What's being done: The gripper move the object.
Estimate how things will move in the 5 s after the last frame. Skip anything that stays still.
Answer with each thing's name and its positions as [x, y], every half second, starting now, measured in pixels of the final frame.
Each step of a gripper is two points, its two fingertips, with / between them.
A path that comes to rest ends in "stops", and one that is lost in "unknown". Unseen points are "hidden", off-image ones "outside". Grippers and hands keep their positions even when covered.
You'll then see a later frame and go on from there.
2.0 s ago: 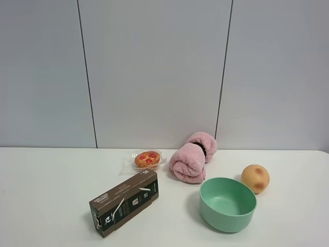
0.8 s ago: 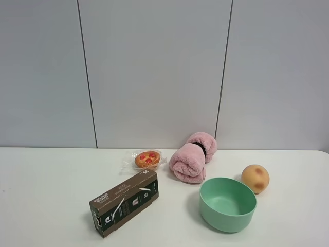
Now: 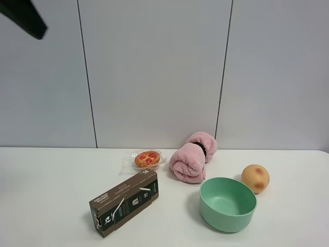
round yellow bun with brown spots: [255, 179] [255, 179] [255, 179] [255, 179] [255, 179] [255, 179] [256, 175] [258, 162] [261, 149] [249, 128] [172, 109]
black robot gripper: [0, 44]/[41, 39] [125, 52]/[171, 50] [206, 84]/[254, 90] [234, 123]/[280, 134] [241, 148]/[281, 160] [241, 163]/[276, 175] [243, 166]/[273, 177] [248, 155]/[271, 165] [253, 143]/[270, 152] [243, 122]/[255, 129] [170, 101]/[176, 108]

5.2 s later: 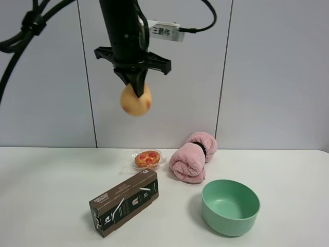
round yellow bun with brown spots: [136, 99] [95, 119] [89, 140] [92, 160] [94, 177] [95, 184] stops
black robot gripper: [135, 91]/[139, 97] [94, 112]/[98, 118] [87, 132]/[91, 139] [88, 153]/[93, 160] [85, 166]/[100, 172] [72, 155]/[106, 158] [36, 118]/[73, 121] outside outside outside outside

